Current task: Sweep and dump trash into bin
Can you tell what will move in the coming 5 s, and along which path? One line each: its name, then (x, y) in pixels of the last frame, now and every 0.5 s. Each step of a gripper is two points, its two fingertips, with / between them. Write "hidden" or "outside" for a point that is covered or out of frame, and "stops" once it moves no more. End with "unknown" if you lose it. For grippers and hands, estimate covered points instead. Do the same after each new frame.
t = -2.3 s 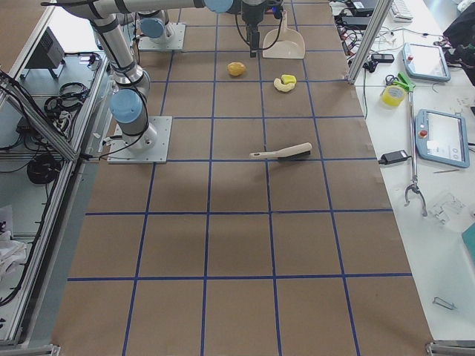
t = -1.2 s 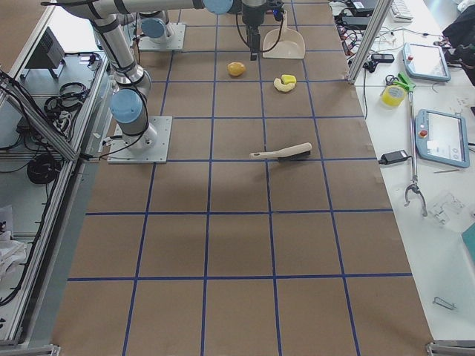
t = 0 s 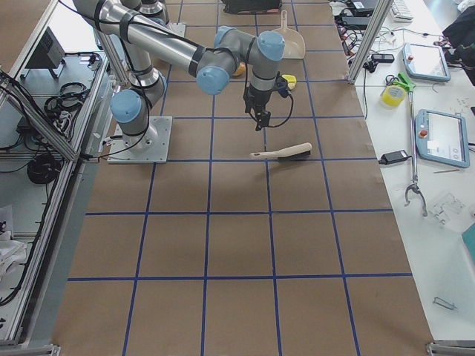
beige hand brush: (285, 153) (285, 153) (285, 153) (285, 153) (285, 152) (284, 148) (283, 144) (277, 130) (269, 110) (263, 93) (266, 87)
robot's left gripper: outside outside (276, 3)/(292, 4) (277, 11)/(293, 11) (276, 18)/(292, 17) (279, 20)/(294, 20) (279, 22)/(293, 22) (279, 22)/(292, 21) (283, 22)/(288, 22) stops
robot's right gripper: (248, 114)/(258, 130) (260, 138)/(271, 154) (256, 147)/(267, 162) (255, 149)/(265, 163) (256, 152)/(263, 162) (258, 155)/(261, 160) (258, 150)/(260, 155) (253, 127)/(254, 132) (247, 104)/(247, 109) (236, 83)/(235, 87) (239, 76)/(238, 80)

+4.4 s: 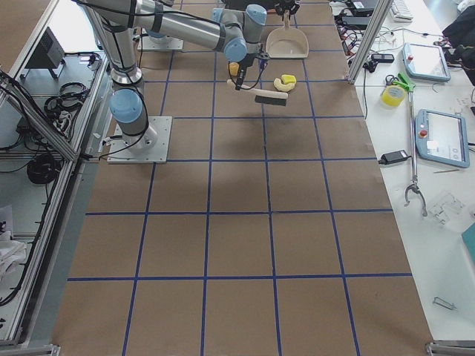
beige hand brush: (262, 94) (265, 88) (269, 82) (273, 78) (277, 72) (279, 57) (279, 57) (277, 57) (255, 68) (235, 77) (222, 76)
beige dustpan: (286, 41) (286, 42) (286, 44) (287, 44) (287, 44) (287, 44) (287, 44) (287, 44) (280, 43) (271, 42) (258, 42)
yellow sponge piece: (289, 79) (289, 79) (289, 79) (287, 73) (284, 64) (274, 48) (275, 46) (276, 44) (269, 43) (261, 42) (248, 42)
pale curved peel: (283, 86) (283, 85) (284, 85) (285, 79) (284, 69) (281, 50) (281, 48) (281, 47) (274, 47) (265, 46) (252, 46)
robot's left gripper: (284, 21)/(289, 21) (285, 21)/(290, 21) (283, 23)/(289, 23) (283, 23)/(289, 23) (284, 23)/(289, 23) (284, 23)/(290, 23) (284, 23)/(290, 23) (284, 22)/(290, 21) (281, 22)/(287, 22) (269, 20)/(275, 20) (256, 20)/(261, 20)
robot's right gripper: (238, 86)/(237, 89) (238, 77)/(236, 80) (246, 72)/(245, 75) (248, 71)/(247, 74) (253, 67)/(253, 70) (258, 55)/(259, 58) (259, 49)/(260, 53) (256, 55)/(257, 58) (234, 64)/(234, 68) (212, 69)/(211, 73) (199, 65)/(198, 68)

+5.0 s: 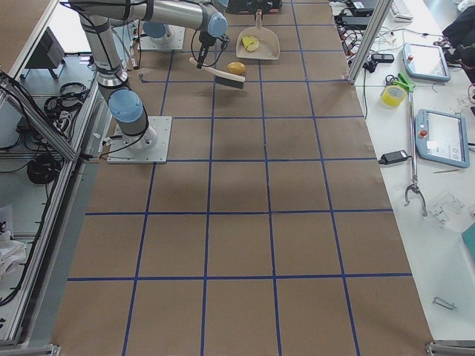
beige hand brush: (222, 76) (223, 73) (224, 71) (226, 67) (236, 56) (240, 51) (249, 57) (264, 71) (278, 88) (289, 116) (298, 141)
beige dustpan: (258, 42) (253, 43) (249, 44) (245, 45) (246, 45) (246, 45) (249, 43) (253, 38) (257, 30) (260, 15) (262, 1)
orange potato-like lump: (236, 69) (236, 69) (237, 68) (240, 64) (251, 48) (257, 44) (259, 43) hidden hidden hidden (275, 1)
yellow sponge piece: (248, 42) (243, 43) (238, 44) (235, 44) (237, 44) (239, 44) (240, 44) hidden hidden hidden (256, 1)
pale curved peel: (252, 46) (247, 47) (243, 48) (239, 48) (241, 46) (243, 45) (244, 44) hidden hidden hidden (260, 1)
robot's left gripper: (257, 20)/(262, 20) (246, 22)/(252, 22) (243, 23)/(248, 23) (243, 23)/(248, 23) (243, 23)/(249, 23) (244, 23)/(250, 23) (245, 23)/(250, 23) (247, 22)/(253, 22) (254, 13)/(260, 12) outside outside
robot's right gripper: (200, 66)/(199, 68) (197, 61)/(195, 64) (198, 60)/(197, 63) (204, 58)/(202, 61) (214, 49)/(213, 52) (218, 44)/(218, 48) (223, 45)/(222, 48) (238, 55)/(238, 58) (255, 83)/(256, 87) (270, 119)/(271, 123) (271, 138)/(272, 143)

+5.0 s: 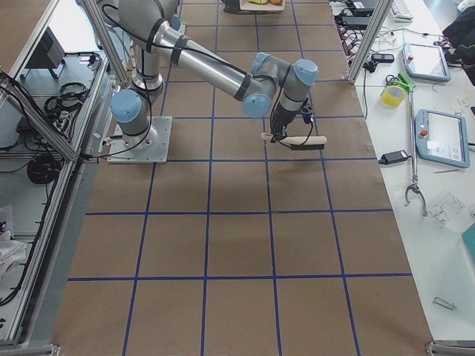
beige hand brush: (298, 141) (294, 146) (290, 151) (289, 152) stops
robot's right gripper: (271, 138)/(272, 142) (268, 145)/(269, 150) (264, 148)/(264, 153) (263, 149)/(263, 154) (263, 150)/(264, 157) (263, 148)/(264, 159) (267, 137)/(269, 152) (274, 108)/(275, 124) (265, 59)/(266, 73) (254, 41)/(254, 54) (258, 40)/(258, 53)

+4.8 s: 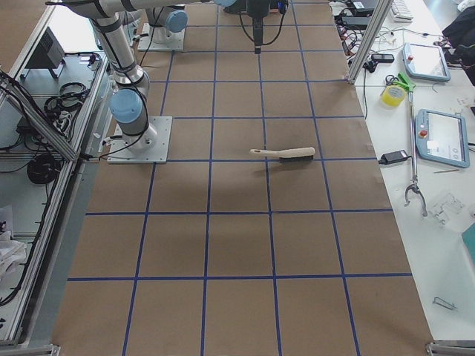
beige dustpan: hidden hidden hidden hidden hidden (282, 24) (284, 34) (285, 37) (286, 39) stops
robot's left gripper: outside outside outside outside outside (281, 5)/(286, 4) (283, 17)/(289, 16) (285, 21)/(290, 21) stops

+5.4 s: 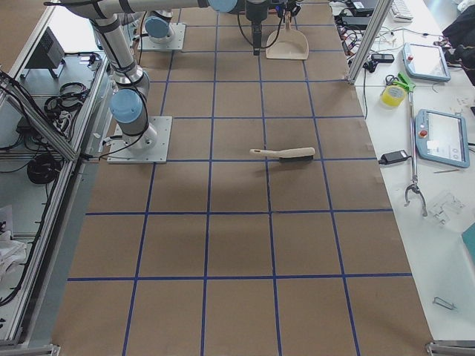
robot's left gripper: (285, 23)/(290, 23) (285, 22)/(290, 22) (282, 24)/(288, 24) (281, 21)/(291, 21) (283, 15)/(294, 14) (282, 8)/(295, 7) outside/(288, 1) outside outside/(276, 2) outside outside

